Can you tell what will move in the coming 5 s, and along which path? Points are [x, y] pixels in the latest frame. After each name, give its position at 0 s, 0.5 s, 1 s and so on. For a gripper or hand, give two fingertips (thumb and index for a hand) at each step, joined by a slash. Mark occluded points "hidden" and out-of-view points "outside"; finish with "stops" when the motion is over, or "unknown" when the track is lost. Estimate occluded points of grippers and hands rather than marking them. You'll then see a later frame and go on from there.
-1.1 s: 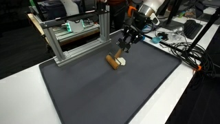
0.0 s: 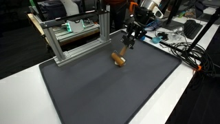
wooden dough roller: [120, 56] [125, 54] [130, 52] [128, 52] [124, 53] [122, 54] [121, 54] [117, 56] [114, 57] [113, 49] [113, 29]
human hand on the left: outside outside outside outside outside [110, 2]/[108, 4] [106, 3]/[104, 6] [104, 3]/[103, 6] [104, 3]/[102, 5] outside outside
gripper: [132, 43]/[127, 40] [136, 41]/[131, 38] [140, 39]/[135, 36] [138, 37]/[133, 34] [134, 40]/[129, 37] [132, 41]/[128, 38] [133, 42]/[129, 39] [131, 44]/[127, 40] [127, 47]/[123, 43] [123, 37]/[121, 33] [119, 7]/[120, 6]

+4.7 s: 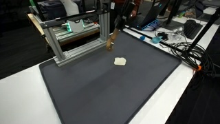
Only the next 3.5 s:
wooden dough roller: [112, 41] [113, 21] [110, 21] [105, 22] [101, 22] [97, 23] [96, 24] [94, 26]
human hand on the right: [131, 15]/[133, 17] [134, 13]/[136, 14] [135, 9]/[137, 11] [135, 9]/[137, 11] [136, 9]/[137, 11] [136, 9]/[137, 11] [135, 9]/[136, 11] [134, 8]/[135, 10]
gripper: [121, 23]/[120, 21] outside outside [101, 4]/[106, 4] [93, 10]/[100, 9] [92, 1]/[99, 1] [90, 4]/[98, 4] [86, 3]/[97, 3]

